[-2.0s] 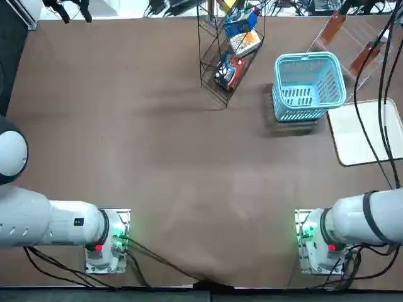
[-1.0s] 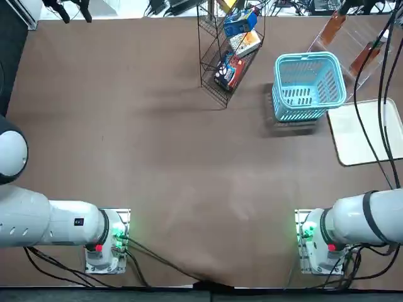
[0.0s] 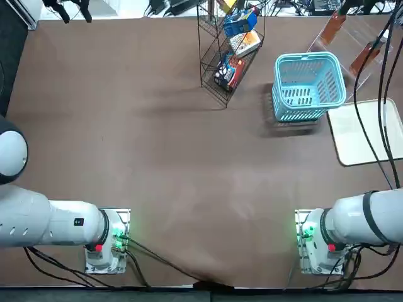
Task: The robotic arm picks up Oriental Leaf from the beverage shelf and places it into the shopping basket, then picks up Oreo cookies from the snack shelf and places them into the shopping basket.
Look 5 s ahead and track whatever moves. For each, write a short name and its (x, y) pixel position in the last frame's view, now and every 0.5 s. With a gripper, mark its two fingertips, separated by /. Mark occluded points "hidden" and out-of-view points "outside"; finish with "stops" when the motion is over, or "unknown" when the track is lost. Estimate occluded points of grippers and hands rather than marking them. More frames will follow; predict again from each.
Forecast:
right gripper: (341, 14)/(366, 14) (348, 14)/(371, 13) (366, 18)/(386, 12) (385, 22)/(399, 10) (389, 20)/(400, 5) (389, 23)/(397, 8) (382, 33)/(391, 18) (376, 43)/(385, 27) (372, 50)/(380, 34) (370, 53)/(379, 37) (370, 53)/(375, 42)

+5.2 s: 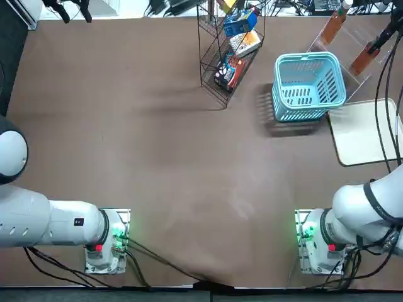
tea bottle with white cap: (368, 55) (369, 53) (373, 49) (381, 41) (380, 39) (363, 45) (346, 52) (333, 63) (322, 77) (315, 84) (310, 89)
right gripper: (370, 52)/(374, 44) (371, 50)/(375, 43) (375, 46)/(379, 39) (385, 35)/(389, 29) (385, 30)/(389, 25) (366, 35)/(372, 30) (348, 39)/(354, 35) (333, 53)/(340, 49) (322, 70)/(329, 67) (315, 78)/(322, 75) (309, 84)/(319, 81)

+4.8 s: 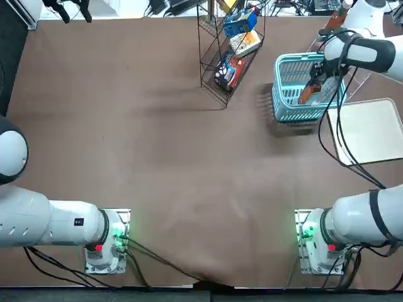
right gripper: (310, 84)/(317, 81) (307, 84)/(323, 80) (321, 59)/(339, 56) (334, 44)/(354, 41) (322, 39)/(342, 33) (310, 36)/(328, 27) (298, 34)/(312, 22) (285, 31)/(296, 17) (279, 33)/(288, 18) (272, 33)/(280, 18) (265, 31)/(272, 15)

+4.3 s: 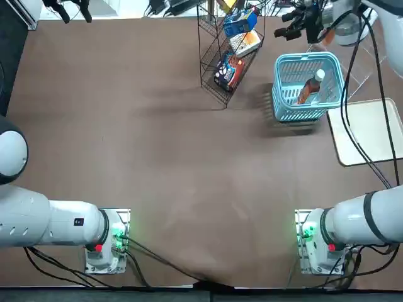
right gripper: (275, 34)/(282, 18) (267, 32)/(275, 16) (260, 29)/(267, 14) (253, 27)/(259, 11) (250, 24)/(256, 9) (248, 26)/(254, 11) (245, 28)/(251, 13) (244, 29)/(249, 13) (242, 29)/(248, 14) stops

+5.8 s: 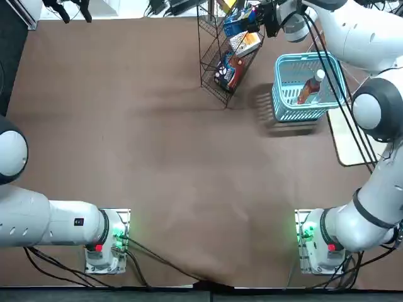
blue Oreo box: (240, 22) (240, 19) (240, 11) (241, 9) (248, 10) (263, 14) (284, 17) (307, 22) (326, 27) (328, 32) (329, 38)
right gripper: (241, 28)/(245, 15) (241, 23)/(245, 11) (242, 15)/(246, 3) (243, 13)/(247, 1) (251, 15)/(255, 3) (268, 20)/(271, 7) (291, 22)/(294, 9) (317, 25)/(318, 13) (335, 27)/(335, 16) (333, 27)/(338, 20) (330, 29)/(339, 24)

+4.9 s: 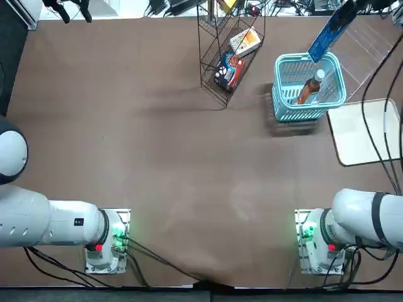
blue Oreo box: (330, 36) (322, 46) (313, 58) (306, 67) (302, 74) (298, 81) (294, 89) stops
right gripper: (332, 28)/(340, 23) (319, 36)/(332, 33) (309, 50)/(322, 48) (301, 59)/(314, 58) (296, 67)/(310, 66) (292, 75)/(306, 75) (287, 82)/(302, 84) (293, 69)/(309, 69) (298, 55)/(316, 53) (308, 42)/(328, 40) (324, 30)/(347, 26)

